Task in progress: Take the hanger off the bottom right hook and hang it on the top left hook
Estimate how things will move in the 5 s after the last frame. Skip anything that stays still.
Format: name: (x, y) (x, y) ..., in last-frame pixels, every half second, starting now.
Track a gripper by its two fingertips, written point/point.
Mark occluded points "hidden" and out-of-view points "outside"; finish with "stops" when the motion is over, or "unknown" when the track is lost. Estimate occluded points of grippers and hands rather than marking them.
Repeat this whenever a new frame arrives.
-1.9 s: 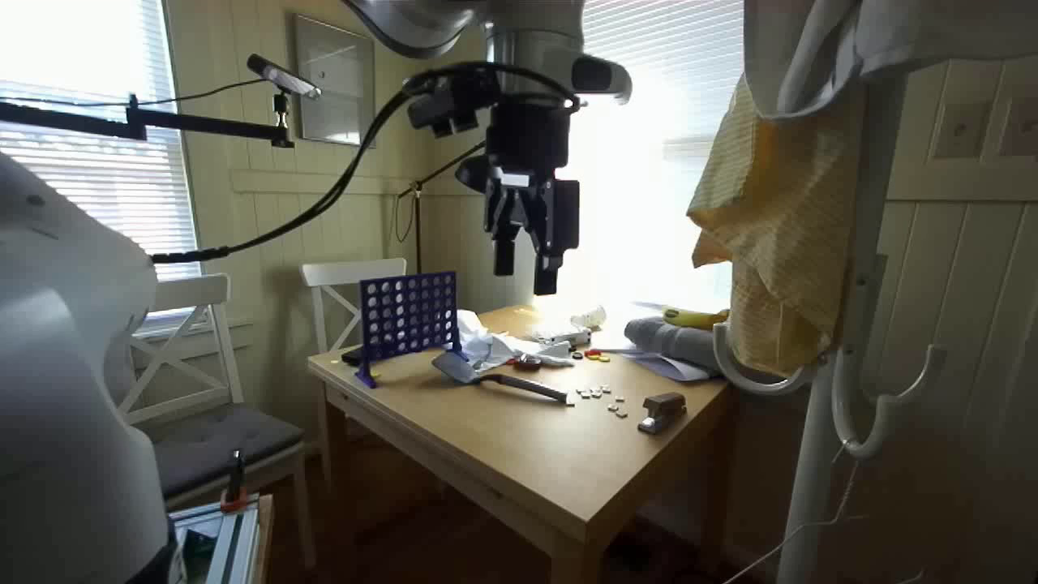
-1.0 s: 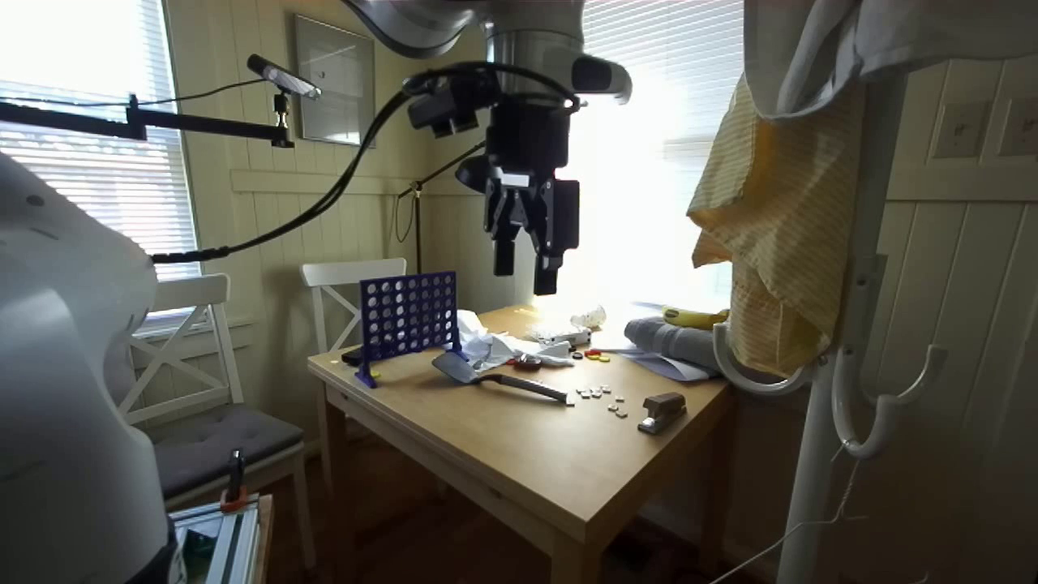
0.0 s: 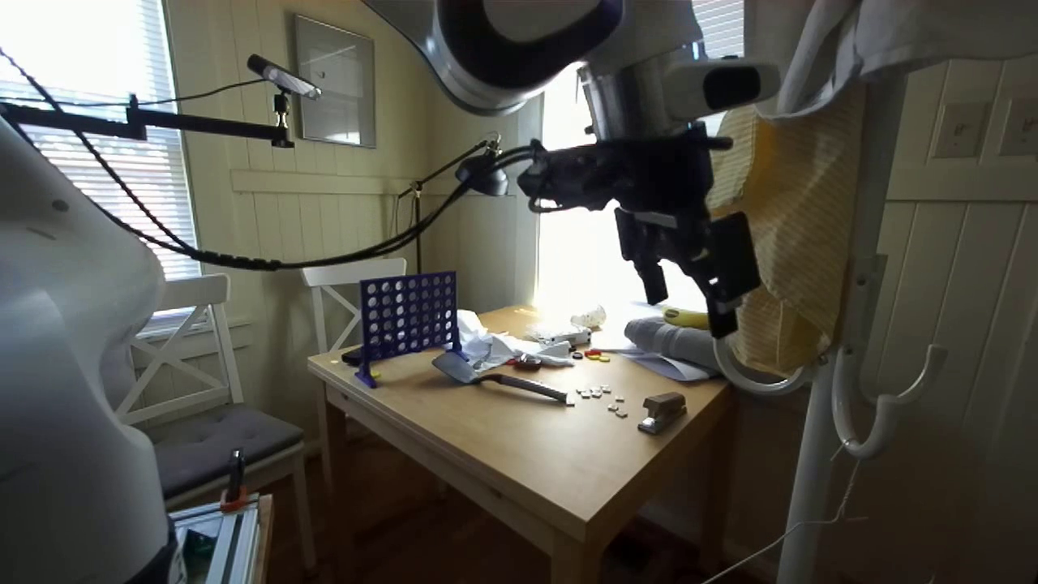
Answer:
white wire hanger: (824, 560) (824, 560) (824, 560) (824, 560) (824, 560) (824, 560) (824, 560) (821, 558) (819, 531) (843, 500) (827, 517)
gripper: (722, 332)/(661, 303) (805, 451)/(734, 405) (811, 465)/(739, 416) (789, 534)/(718, 478) (789, 576)/(718, 518) outside/(712, 534) (761, 578)/(723, 545) (743, 564)/(738, 559) (743, 541)/(742, 540) (784, 509)/(782, 507) (751, 526)/(749, 525)

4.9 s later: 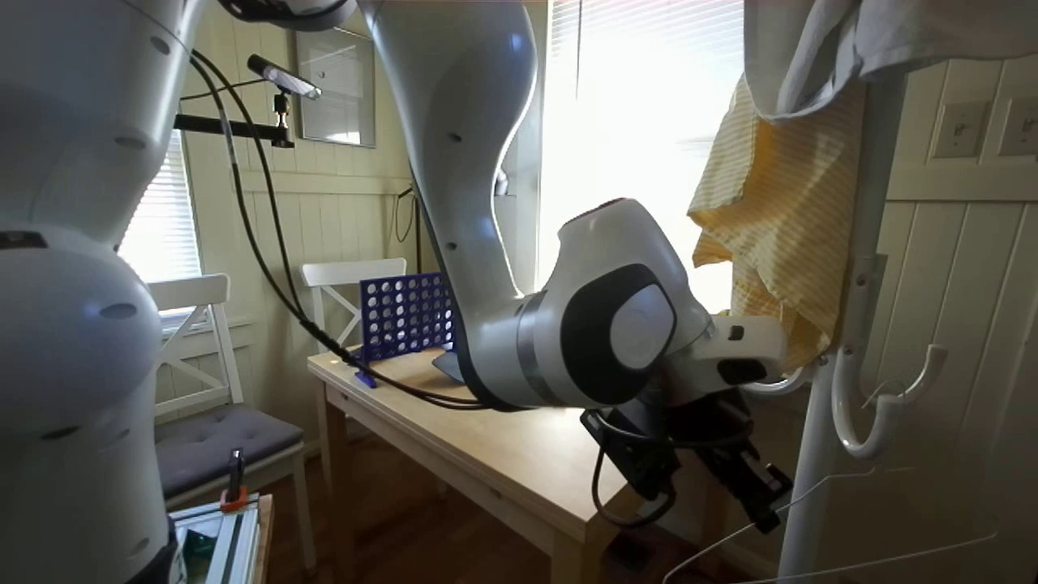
white wire hanger: (830, 514) (817, 525) (804, 524) (791, 522) (718, 537) (614, 564) (623, 565) (610, 517) (593, 462) (582, 425) (573, 391)
gripper: (764, 522)/(763, 521) (743, 527)/(742, 525) (737, 477)/(737, 476) (734, 475)/(733, 474) (651, 519)/(650, 518) (552, 572)/(551, 570) outside outside (563, 571)/(561, 571) (571, 554)/(568, 554) (588, 419)/(586, 419)

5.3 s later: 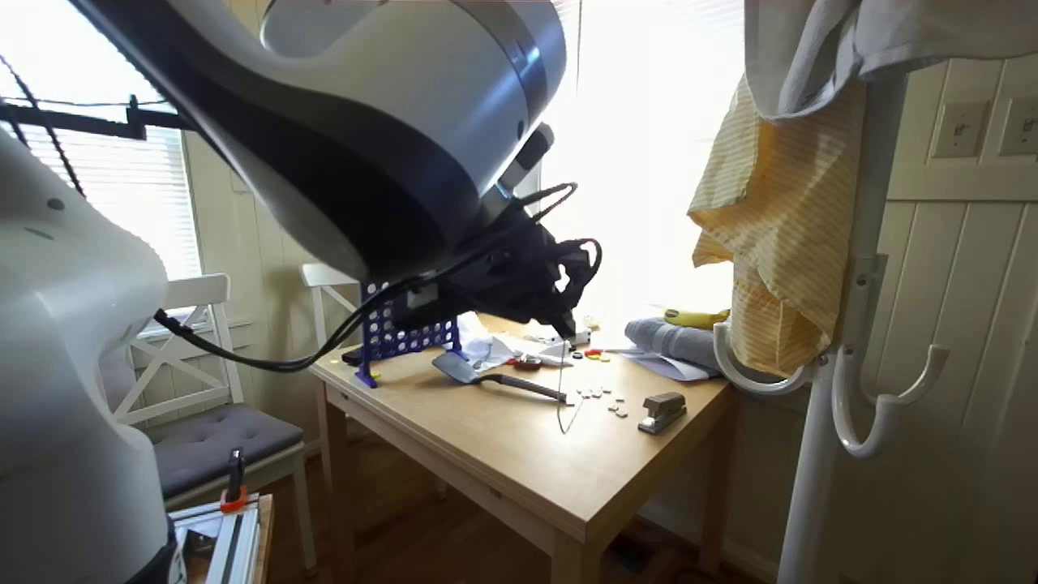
white wire hanger: (568, 373) (563, 338) (545, 235) (564, 62) (624, 73) (662, 123) (665, 127) (635, 87) (654, 75) (687, 87) (704, 52)
gripper: (568, 335)/(566, 336) (562, 311)/(561, 311) (543, 233)/(542, 233) (557, 120)/(556, 120) (587, 97)/(586, 97) (605, 166)/(604, 166) (602, 171)/(601, 171) (590, 137)/(589, 136) (605, 118)/(604, 117) (627, 122)/(626, 122) (640, 79)/(639, 79)

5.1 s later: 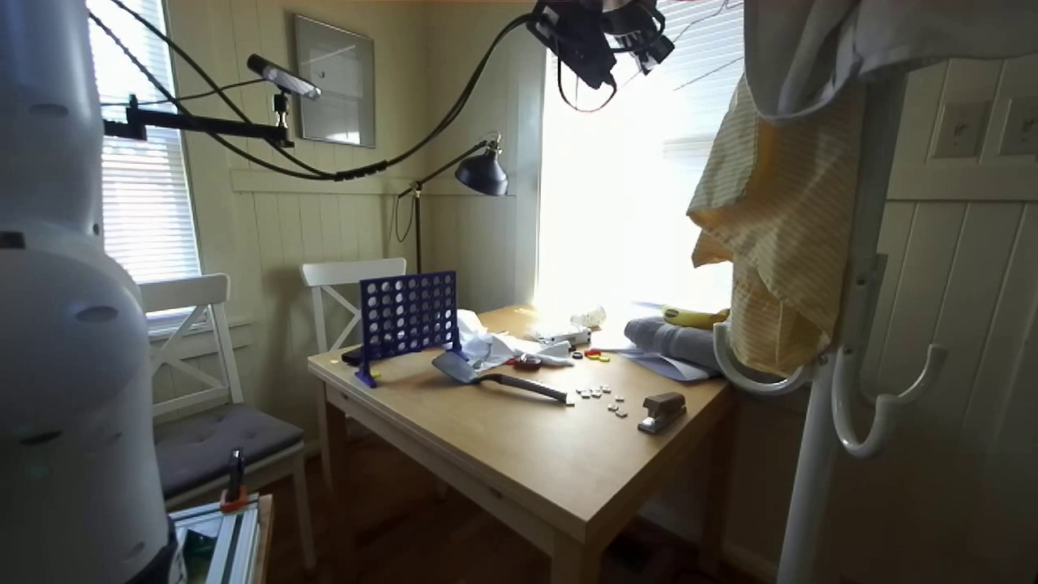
white wire hanger: (709, 42) (716, 67) (724, 88) (741, 140) (754, 171) (749, 176) (702, 137) (689, 128) (688, 130) (659, 101) (676, 121)
gripper: (647, 73)/(646, 72) (656, 88)/(655, 87) (663, 102)/(663, 102) (686, 143)/(666, 131) (720, 208)/(669, 204) (716, 224)/(666, 236) (648, 113)/(616, 146) (633, 96)/(601, 124) (624, 107)/(585, 113) (600, 94)/(558, 84) (582, 107)/(543, 81)

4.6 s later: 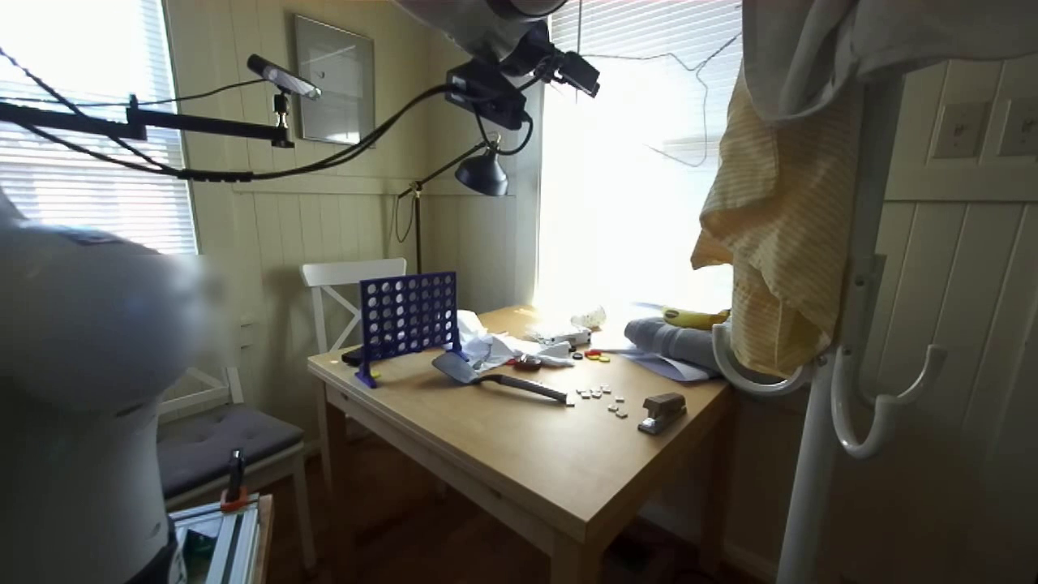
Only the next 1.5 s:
white wire hanger: (652, 94) (682, 127) (713, 144) (715, 152)
gripper: (594, 93)/(552, 79) (592, 112)/(552, 86) (648, 127)/(606, 102) (640, 169)/(597, 151)

